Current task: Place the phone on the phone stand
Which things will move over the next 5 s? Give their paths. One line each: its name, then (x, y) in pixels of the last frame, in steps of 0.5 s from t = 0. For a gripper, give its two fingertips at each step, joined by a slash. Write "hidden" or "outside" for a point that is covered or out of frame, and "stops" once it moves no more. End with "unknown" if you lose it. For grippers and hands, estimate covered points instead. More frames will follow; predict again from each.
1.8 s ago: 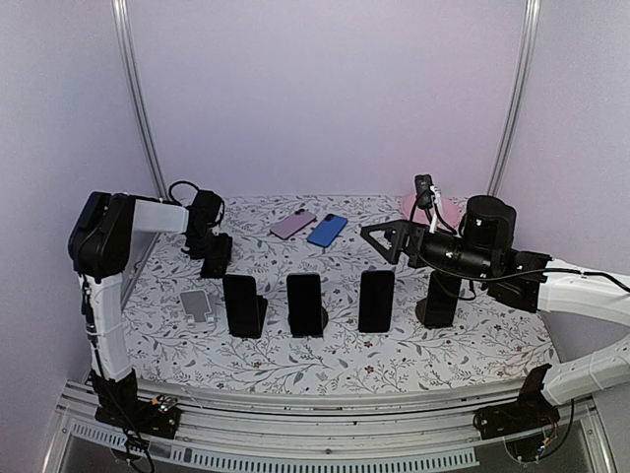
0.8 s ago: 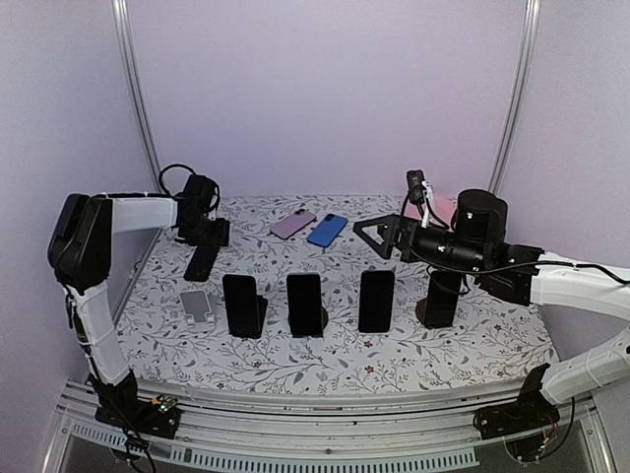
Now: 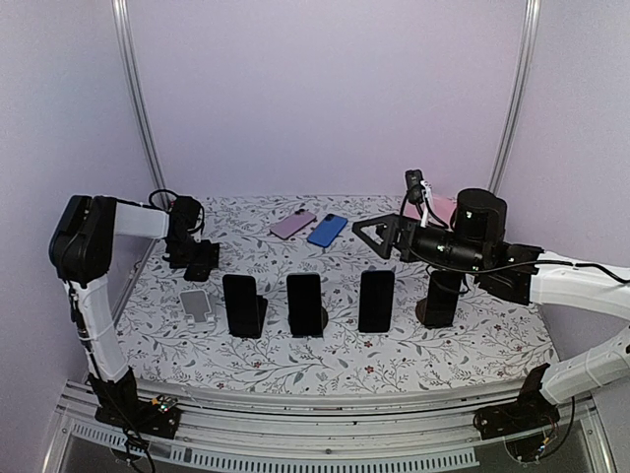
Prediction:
black phone: (202, 261) (204, 260) (209, 261) (216, 261) (223, 253) (235, 230) (248, 211) (261, 205) (275, 204) (285, 224) (294, 249)
robot's left gripper: (187, 265)/(217, 265) (192, 264)/(215, 264) (197, 264)/(219, 264) (205, 264)/(227, 264) (209, 254)/(231, 255) (217, 234)/(240, 235) (236, 209)/(259, 213) (248, 199)/(270, 205) (261, 203)/(282, 212) (268, 211)/(288, 223) (273, 205)/(290, 217)
robot's right gripper: (355, 227)/(377, 230) (356, 226)/(378, 229) (356, 226)/(378, 229) (355, 226)/(377, 229) (349, 232)/(372, 235) (312, 191)/(337, 197) (280, 185)/(305, 195) (279, 190)/(302, 201) (285, 193)/(306, 205) (291, 199)/(305, 207) (298, 205)/(299, 206)

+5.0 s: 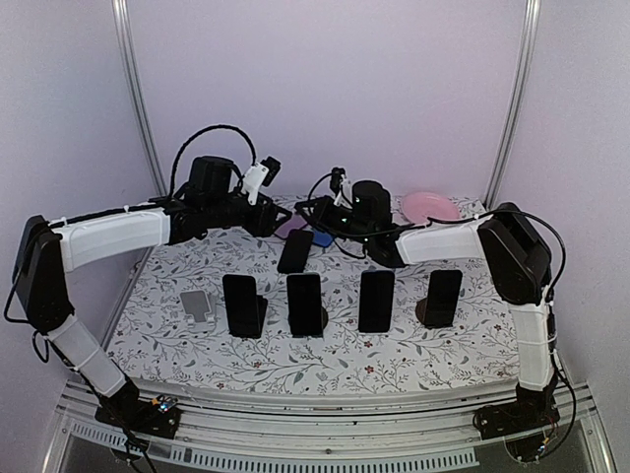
black phone: (295, 251) (295, 251) (295, 251) (295, 251) (295, 252) (291, 241) (290, 210) (302, 213) (304, 220) (309, 222) (301, 227)
robot's left gripper: (273, 204)/(290, 216) (262, 200)/(288, 212) (271, 237)/(301, 245) (283, 245)/(313, 252) (285, 248)/(311, 253) (280, 242)/(303, 248) (275, 195)/(301, 200) (294, 197)/(318, 210) (297, 206)/(320, 224) (304, 205)/(327, 225) (294, 195)/(323, 218)
robot's right gripper: (299, 205)/(299, 205) (307, 201)/(308, 202) (335, 198)/(355, 212) (364, 191)/(386, 207) (373, 192)/(394, 207) (371, 197)/(393, 212) (358, 195)/(380, 208) (342, 195)/(360, 206) (331, 202)/(342, 209) (327, 208)/(331, 210) (319, 207)/(321, 207)

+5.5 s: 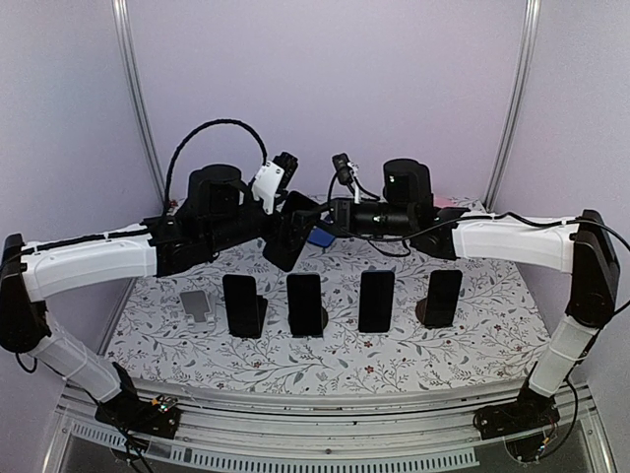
black phone: (292, 232) (274, 236) (266, 235) (258, 239) (257, 240) (256, 240) (256, 241) (255, 241) (249, 239) (239, 235) (207, 230)
robot's left gripper: (288, 195)/(319, 218) (264, 204)/(297, 227) (254, 218)/(288, 243) (248, 222)/(283, 244) (244, 221)/(282, 244) (244, 222)/(282, 246) (252, 226)/(281, 245) (252, 225)/(281, 244) (249, 230)/(278, 247) (235, 224)/(265, 236) (197, 219)/(227, 222)
robot's right gripper: (305, 217)/(307, 217) (289, 221)/(292, 221) (281, 216)/(284, 215) (269, 223)/(272, 222) (269, 223)/(272, 222) (269, 225)/(272, 224) (269, 226)/(273, 224) (266, 224)/(274, 221) (255, 223)/(281, 214) (259, 211)/(292, 202) (275, 212)/(308, 203)

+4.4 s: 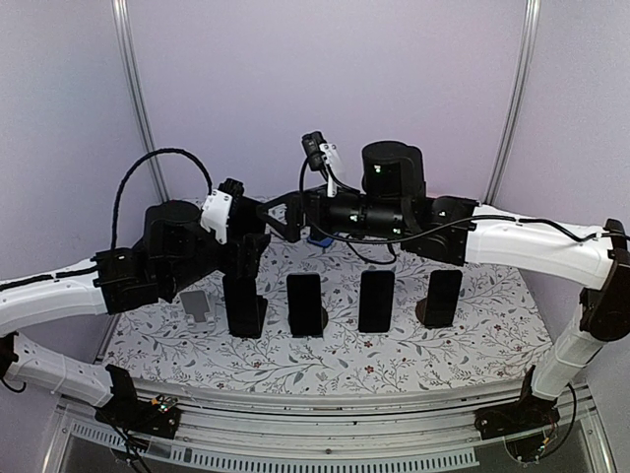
black phone: (243, 236) (210, 228) (186, 248) (181, 267) (187, 278) (190, 284) (191, 287) (194, 290) stops
robot's left gripper: (236, 224)/(266, 237) (200, 219)/(230, 222) (171, 244)/(199, 240) (167, 264)/(195, 259) (173, 275)/(201, 271) (174, 281)/(202, 277) (176, 283)/(203, 278) (179, 287)/(207, 282) (181, 289)/(209, 285) stops
robot's right gripper: (258, 212)/(291, 202) (273, 212)/(306, 203) (302, 221)/(334, 213) (309, 225)/(340, 217) (311, 226)/(341, 218) (313, 225)/(343, 218) (314, 223)/(344, 216) (316, 225)/(345, 217) (318, 229)/(347, 221) stops

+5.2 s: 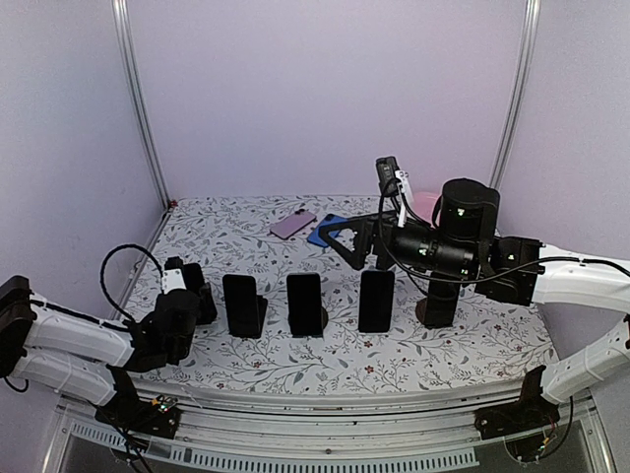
robot's left gripper: (179, 289)/(208, 286) (181, 291)/(209, 288) (181, 290)/(209, 287) (180, 291)/(209, 287) (181, 292)/(210, 288) (181, 292)/(210, 287) (177, 291)/(213, 285) (173, 293)/(210, 285) (169, 283)/(206, 273) (166, 271)/(204, 259) (170, 269)/(208, 260)

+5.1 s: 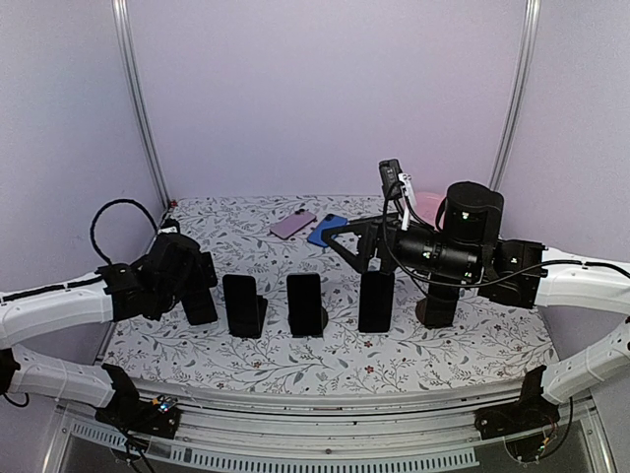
robot's left gripper: (171, 270)/(209, 262) (172, 270)/(210, 264) (178, 268)/(211, 263) (179, 268)/(208, 264) (178, 268)/(206, 265) (177, 271)/(210, 267) (176, 266)/(213, 263) (176, 247)/(211, 243) (175, 234)/(209, 231) (157, 240)/(189, 238) (132, 239)/(161, 238)
robot's right gripper: (323, 235)/(349, 227) (323, 235)/(349, 227) (323, 236)/(350, 228) (323, 236)/(350, 228) (323, 236)/(350, 228) (323, 236)/(350, 228) (324, 236)/(352, 228) (369, 219)/(399, 217) (447, 219)/(478, 222) (471, 246)/(505, 249) (505, 248)/(537, 257)

